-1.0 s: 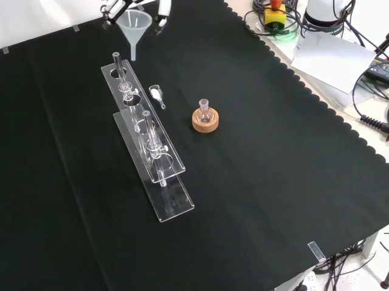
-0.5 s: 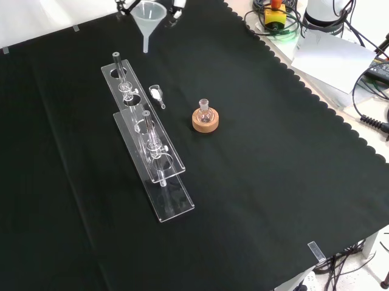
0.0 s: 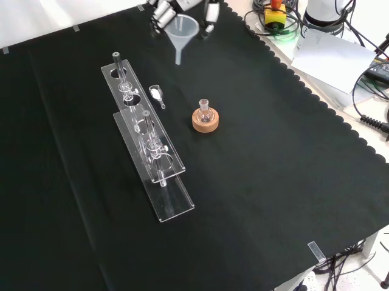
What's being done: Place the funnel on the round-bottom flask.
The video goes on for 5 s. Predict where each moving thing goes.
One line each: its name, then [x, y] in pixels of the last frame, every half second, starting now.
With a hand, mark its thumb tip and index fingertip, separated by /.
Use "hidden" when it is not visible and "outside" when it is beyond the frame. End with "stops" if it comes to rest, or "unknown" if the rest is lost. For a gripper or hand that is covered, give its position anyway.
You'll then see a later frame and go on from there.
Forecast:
translucent plastic funnel: [181, 34] [198, 51] [201, 59] [204, 66] [206, 73] [205, 74] [203, 76] [202, 78] [201, 81] [202, 85] [203, 86]
white five-fingered robot hand: [203, 37]/[156, 33] [219, 54]/[176, 53] [221, 61]/[180, 62] [223, 68]/[183, 71] [225, 75]/[184, 78] [224, 76]/[184, 80] [222, 78]/[183, 81] [220, 80]/[181, 84] [220, 82]/[180, 86] [221, 86]/[181, 91] [222, 88]/[182, 93]

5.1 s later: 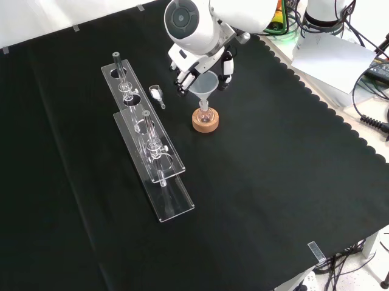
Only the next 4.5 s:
white five-fingered robot hand: [222, 88]/[182, 93] [222, 88]/[183, 94] [222, 89]/[183, 94] [221, 89]/[183, 95] [221, 89]/[183, 95] [224, 88]/[183, 96] [226, 89]/[184, 96] [229, 88]/[184, 95] [230, 84]/[182, 90] [232, 78]/[181, 82]

